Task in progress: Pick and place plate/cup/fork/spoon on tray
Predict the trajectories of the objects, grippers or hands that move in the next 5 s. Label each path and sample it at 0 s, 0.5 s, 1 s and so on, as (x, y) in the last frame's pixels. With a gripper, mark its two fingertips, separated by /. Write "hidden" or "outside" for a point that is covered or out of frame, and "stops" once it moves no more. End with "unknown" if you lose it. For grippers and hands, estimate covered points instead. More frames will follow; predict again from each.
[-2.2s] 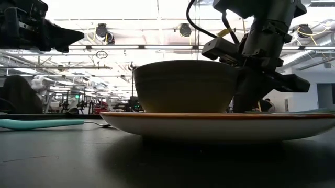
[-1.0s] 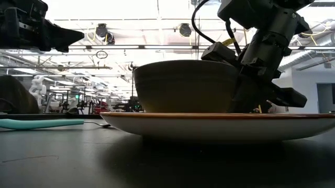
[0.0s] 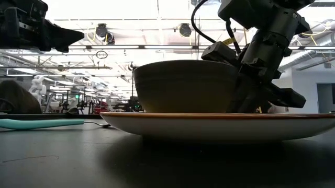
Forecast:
left gripper: (84, 34)/(84, 37) (84, 34)/(84, 37) (84, 34)/(84, 37) (84, 34)/(84, 37) (84, 34)/(84, 37) (84, 34)/(84, 37) (84, 34)/(84, 37) (84, 36)/(84, 38) (88, 41)/(88, 43) (89, 41)/(89, 43) (88, 62)/(88, 64)
right gripper: (225, 118)/(235, 120) (224, 117)/(235, 120) (224, 117)/(234, 119) (224, 115)/(236, 118) (227, 111)/(241, 116) (233, 105)/(245, 112) (240, 98)/(251, 103) (227, 66)/(238, 69) (227, 39)/(229, 41) (235, 30)/(237, 31) (245, 42)/(246, 44)

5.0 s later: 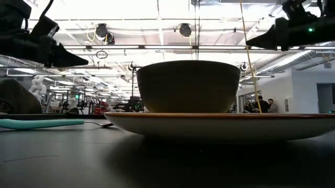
left gripper: (88, 62)/(88, 64) (88, 54)/(88, 55) (89, 60)/(89, 62) (91, 62)/(91, 63) (88, 32)/(91, 36) (86, 6)/(94, 15) (59, 63)/(81, 62) (37, 108)/(43, 105) (38, 116)/(43, 111) (41, 115)/(46, 112) (45, 113)/(48, 110)
right gripper: (245, 42)/(246, 44) (247, 48)/(247, 50) (246, 51)/(246, 53) stops

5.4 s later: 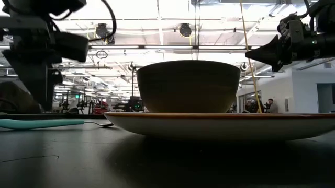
spoon with teal handle: (53, 124) (53, 124) (53, 124) (53, 123) (57, 123) (60, 123) (61, 123) (61, 123) (61, 123) (61, 123) (67, 105)
left gripper: (47, 111)/(50, 109) (77, 70)/(98, 59) (78, 80)/(91, 74) (50, 118)/(52, 115) (54, 124)/(56, 120) (68, 123)/(70, 120) (77, 125)/(79, 122) (77, 127)/(79, 124) (77, 128)/(79, 126) (78, 129)/(79, 127) (76, 111)/(78, 110)

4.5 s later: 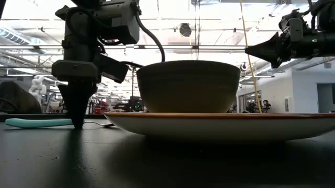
spoon with teal handle: (61, 123) (67, 105) (83, 70) (101, 51) (106, 47) (128, 23) (145, 23) (146, 35) (147, 46) (146, 49) (168, 48)
left gripper: (78, 129)/(79, 127) (76, 111)/(78, 110) (88, 76)/(91, 75) (108, 57)/(111, 56) (114, 53)/(116, 52) (134, 30)/(136, 29) (150, 29)/(152, 29) (150, 42)/(153, 41) (150, 53)/(153, 52) (147, 56)/(150, 55) (169, 54)/(172, 53)

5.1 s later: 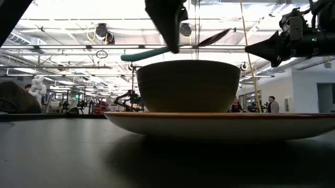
spoon with teal handle: (174, 48) hidden hidden hidden hidden (129, 0) (157, 1) (174, 1) (174, 12) (167, 35) (159, 46)
left gripper: (175, 53)/(177, 52) outside outside outside outside outside outside outside outside (169, 39)/(171, 37) (157, 50)/(162, 48)

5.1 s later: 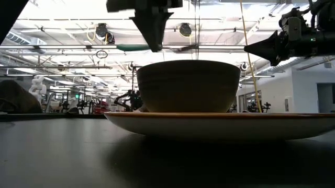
spoon with teal handle: (158, 48) (164, 46) (161, 49) (157, 57) (156, 63) hidden hidden hidden hidden hidden hidden
gray-green bowl: (188, 90) (188, 90) (188, 90) (188, 90) (188, 90) (185, 89) (180, 86) (185, 89) stops
left gripper: (154, 52)/(160, 50) (159, 52)/(165, 49) (156, 54)/(163, 51) (153, 62)/(159, 60) (152, 67)/(160, 65) (157, 75)/(164, 73) (159, 88)/(167, 85) (162, 85)/(175, 81) (155, 88)/(191, 77) stops

